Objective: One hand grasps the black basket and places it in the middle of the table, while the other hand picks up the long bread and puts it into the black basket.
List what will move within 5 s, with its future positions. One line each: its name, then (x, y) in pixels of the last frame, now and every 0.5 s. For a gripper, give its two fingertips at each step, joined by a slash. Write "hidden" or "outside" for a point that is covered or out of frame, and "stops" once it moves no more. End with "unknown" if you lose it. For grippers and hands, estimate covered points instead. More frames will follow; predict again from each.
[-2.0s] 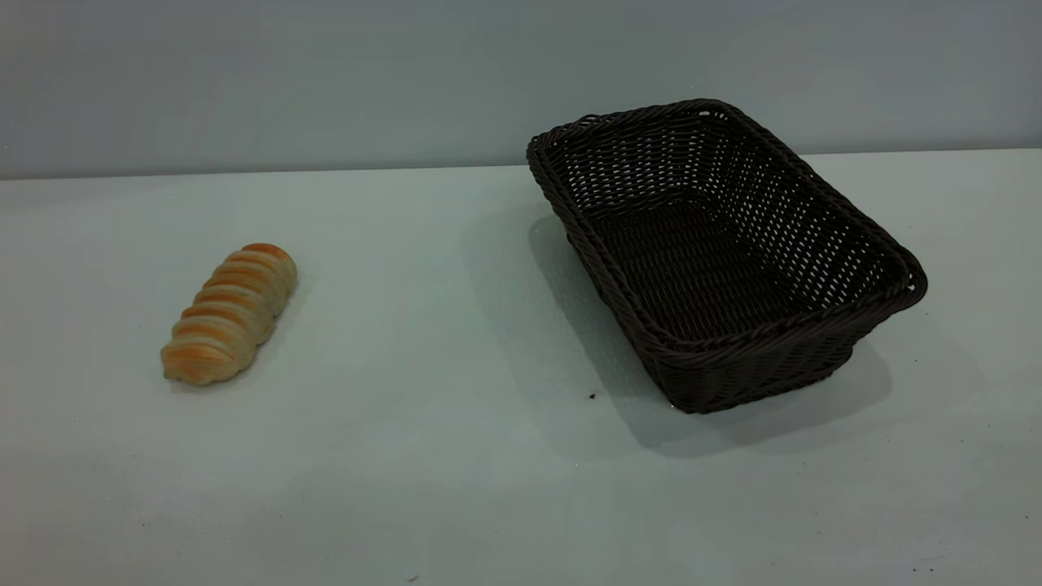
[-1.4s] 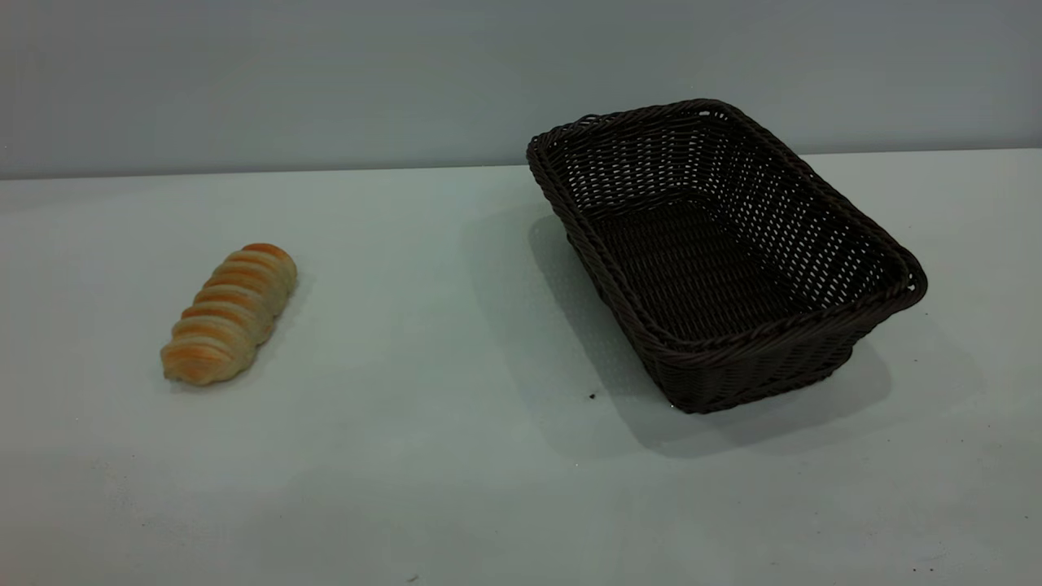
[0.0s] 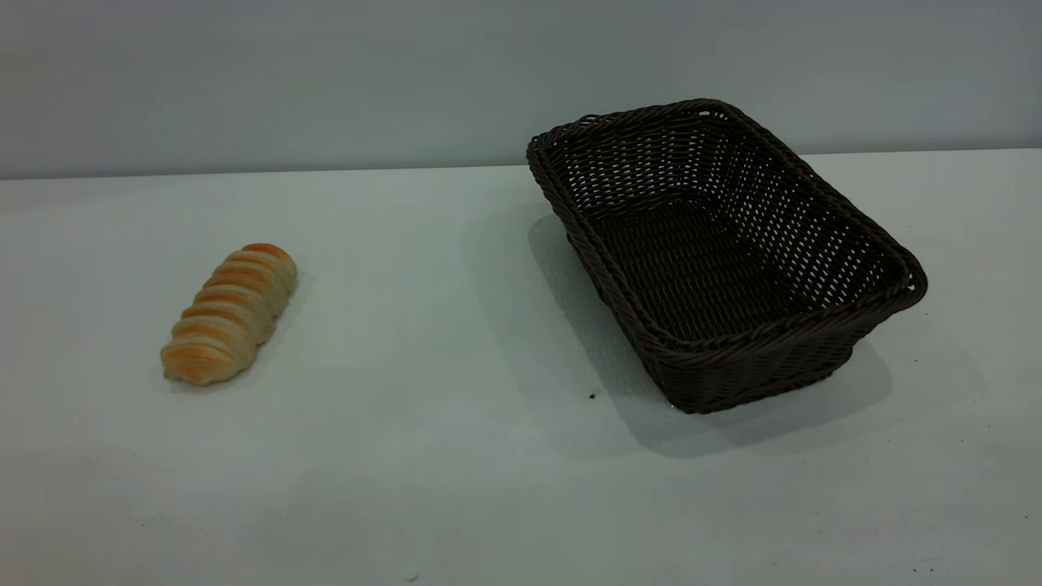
robot's right gripper: outside outside outside outside outside (881, 273)/(938, 261) (762, 267)/(829, 291) (739, 269)/(799, 307) (773, 266)/(821, 313) (779, 332)/(823, 377) (777, 357)/(799, 379)

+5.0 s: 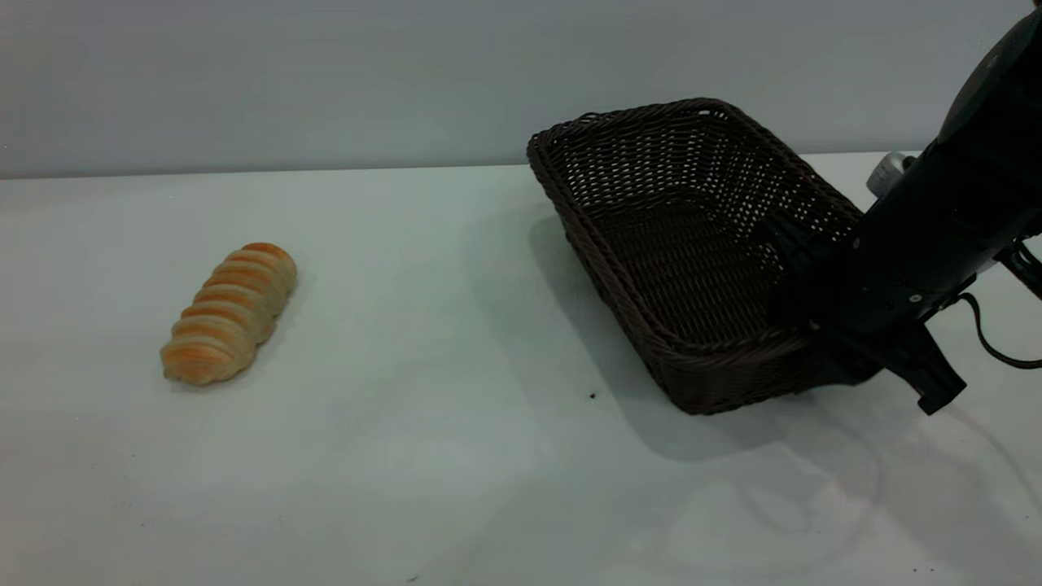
black wicker basket: (721, 257) (616, 274) (501, 276) (466, 340) stops
robot's left gripper: outside outside outside outside outside outside outside outside outside (79, 197)/(135, 214) (157, 276)/(194, 303)
robot's right gripper: (775, 356)/(800, 382) (779, 325)/(790, 330) (661, 300)/(671, 303) (626, 313)/(654, 321) (706, 191)/(759, 219) (953, 141)/(1025, 134) outside outside outside outside outside

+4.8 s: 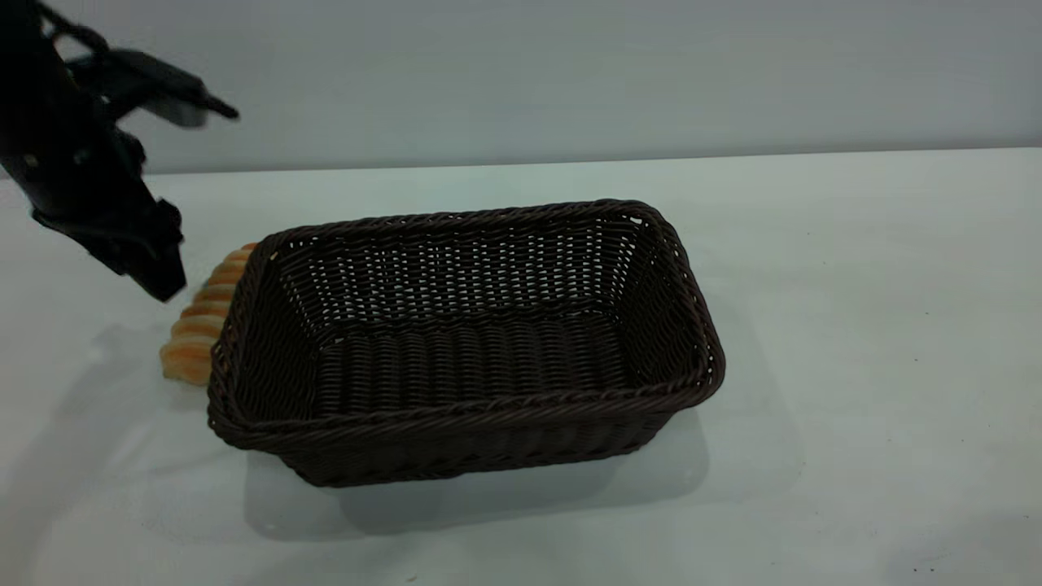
long ridged bread: (230, 314) (228, 316) (225, 265) (306, 250) (388, 234) (388, 280) (389, 327) (389, 373) stops
robot's left gripper: (131, 259)/(172, 285) (200, 323)/(230, 352) (208, 282)/(212, 285) (202, 146)/(206, 149) (358, 241)/(362, 245) (341, 252)/(372, 266) (113, 54)/(169, 83) outside outside outside outside

